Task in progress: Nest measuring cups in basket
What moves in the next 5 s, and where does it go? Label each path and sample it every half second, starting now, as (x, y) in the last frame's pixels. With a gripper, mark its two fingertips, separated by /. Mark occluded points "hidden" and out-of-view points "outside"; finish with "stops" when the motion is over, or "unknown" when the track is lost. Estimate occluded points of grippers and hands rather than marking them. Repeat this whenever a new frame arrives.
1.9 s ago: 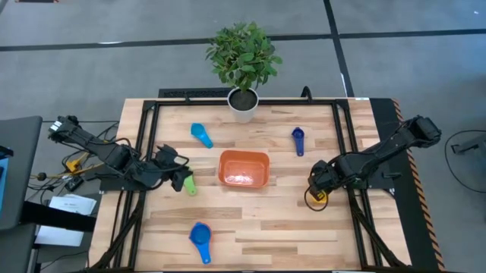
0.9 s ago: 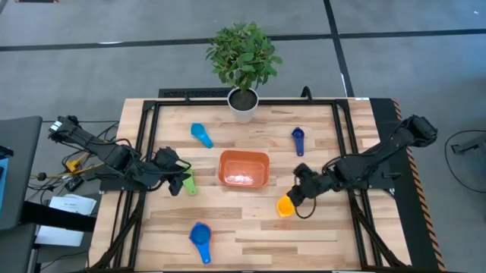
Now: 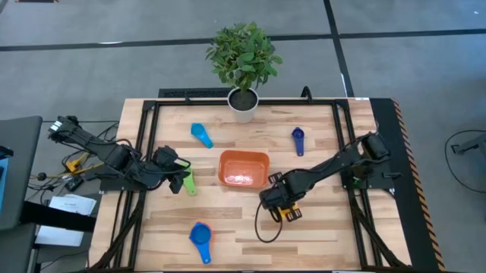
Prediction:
yellow measuring cup: (286, 206) (275, 214) (237, 223) (221, 216) (201, 228) (196, 236) (199, 239) (202, 242) stops
robot's left gripper: (188, 168)/(191, 173) (187, 168)/(191, 173) (187, 168)/(191, 173) (187, 168)/(190, 173) (185, 172)/(188, 177) (185, 172)/(187, 178) (184, 172)/(187, 178) (184, 173)/(186, 179) (184, 173)/(186, 179) (184, 172)/(187, 177) (185, 159)/(189, 163)
robot's right gripper: (282, 203)/(279, 198) (271, 209)/(271, 208) (238, 217)/(238, 217) (226, 204)/(226, 204) (206, 218)/(206, 218) (204, 230)/(204, 230) (210, 236)/(210, 236) (210, 237)/(212, 237) (208, 238)/(214, 237) (217, 224)/(224, 222) (258, 184)/(263, 180)

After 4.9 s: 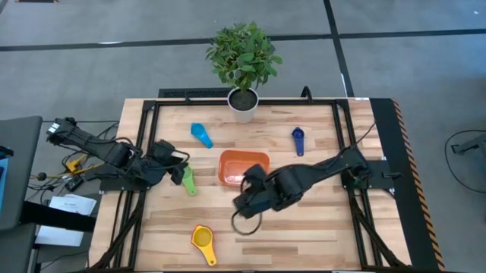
green measuring cup: (187, 178) (187, 178) (187, 178) (186, 179) (186, 179) (184, 183) (189, 183) (191, 197) (197, 218) (200, 238) (200, 244)
robot's left gripper: (185, 160)/(189, 164) (187, 162)/(191, 164) (177, 164)/(182, 166) (174, 162)/(180, 165) (176, 169)/(181, 173) (182, 171)/(182, 172) (189, 172)/(189, 172) (187, 187)/(187, 187) (195, 208)/(195, 208) (194, 228)/(194, 228) (194, 230)/(194, 230)
robot's right gripper: (248, 192)/(253, 189) (267, 176)/(269, 174) (269, 189)/(271, 187) (263, 195)/(268, 192) (258, 195)/(265, 192) (248, 198)/(251, 197) (222, 211)/(223, 211) (222, 200)/(222, 200) (232, 193)/(232, 193) (234, 195)/(234, 195) (234, 197)/(235, 196)

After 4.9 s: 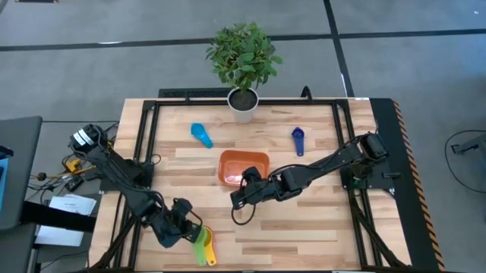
robot's left gripper: (195, 232)/(195, 232) (193, 231)/(195, 232) (193, 235)/(196, 236) (194, 212)/(197, 214) (200, 173)/(204, 174) (198, 141)/(203, 143) (192, 119)/(198, 121) (194, 127)/(199, 128) (194, 126)/(199, 128) (187, 127)/(192, 129) (190, 128)/(193, 129)
robot's right gripper: (234, 196)/(235, 195) (234, 197)/(235, 196) (236, 199)/(237, 198) (238, 204)/(239, 203) (271, 176)/(271, 176) (279, 153)/(281, 152) (274, 130)/(275, 130) (279, 132)/(282, 132) (280, 131)/(283, 130) stops

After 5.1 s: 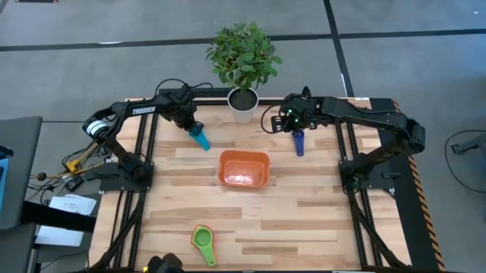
light blue measuring cup: (199, 137) (196, 156) (192, 174) (200, 215) (205, 244) stops
robot's left gripper: (191, 128)/(192, 129) (188, 135)/(188, 135) (187, 163)/(187, 163) (196, 202)/(196, 202) (200, 232)/(200, 232) (197, 233)/(197, 234) (195, 232)/(198, 234) (201, 222)/(204, 224) (206, 207)/(208, 209) (191, 178)/(195, 180) (188, 174)/(192, 176)
robot's right gripper: (280, 128)/(282, 128) (279, 137)/(281, 136) (279, 157)/(281, 156) (279, 164)/(281, 162) (280, 171)/(282, 170) (280, 171)/(282, 170) (280, 171)/(282, 170) (282, 171)/(284, 169) (284, 146)/(287, 144) (289, 139)/(292, 137) (294, 142)/(303, 140)

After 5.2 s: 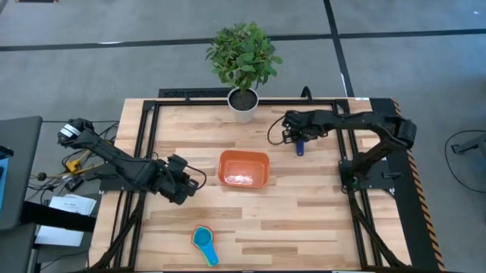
small navy measuring cup: (298, 140) (298, 140) (298, 140) (296, 141) (290, 161) (283, 185) (261, 212) (214, 231) (204, 246) (204, 243) (204, 242)
robot's left gripper: (187, 174)/(191, 176) (186, 174)/(190, 176) (188, 170)/(191, 172) (191, 173)/(194, 175) (191, 178)/(194, 180) (205, 192)/(206, 193) (206, 188)/(206, 188) (184, 187)/(184, 187) (183, 183)/(183, 183) stops
robot's right gripper: (295, 138)/(305, 136) (300, 133)/(307, 134) (300, 134)/(304, 134) (298, 137)/(302, 137) (290, 144)/(291, 144) (285, 175)/(286, 175) (264, 202)/(264, 202) (216, 221)/(216, 221) (205, 237)/(205, 237) stops

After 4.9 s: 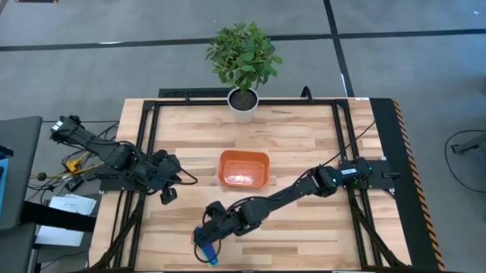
light blue measuring cup: (205, 244) (205, 244) (205, 244) (205, 244) (205, 244) (205, 244) (205, 243) (207, 241) (211, 236) stops
small navy measuring cup: (204, 241) (203, 245) (202, 246) (202, 246) (202, 246) (203, 246) (206, 245) (207, 243) (213, 237) stops
red measuring cup: (203, 242) (203, 242) (203, 242) (203, 242) (203, 242) (203, 242) (204, 242) (206, 240) (210, 235) stops
robot's left gripper: (183, 181)/(183, 181) (181, 180)/(181, 180) (164, 212)/(164, 212) (179, 244)/(179, 244) (193, 261)/(193, 261) (200, 256)/(200, 256) (204, 254)/(204, 254) (208, 250)/(208, 250) (210, 246)/(210, 246) (195, 240)/(195, 240) (196, 234)/(196, 234)
robot's right gripper: (204, 235)/(207, 234) (205, 235)/(211, 232) (212, 233)/(217, 230) (233, 245)/(236, 241) (221, 249)/(224, 245) (221, 245)/(222, 244) (217, 247)/(218, 246) (217, 245)/(218, 245) (225, 235)/(227, 233) (237, 227)/(239, 223) (245, 242)/(247, 237)

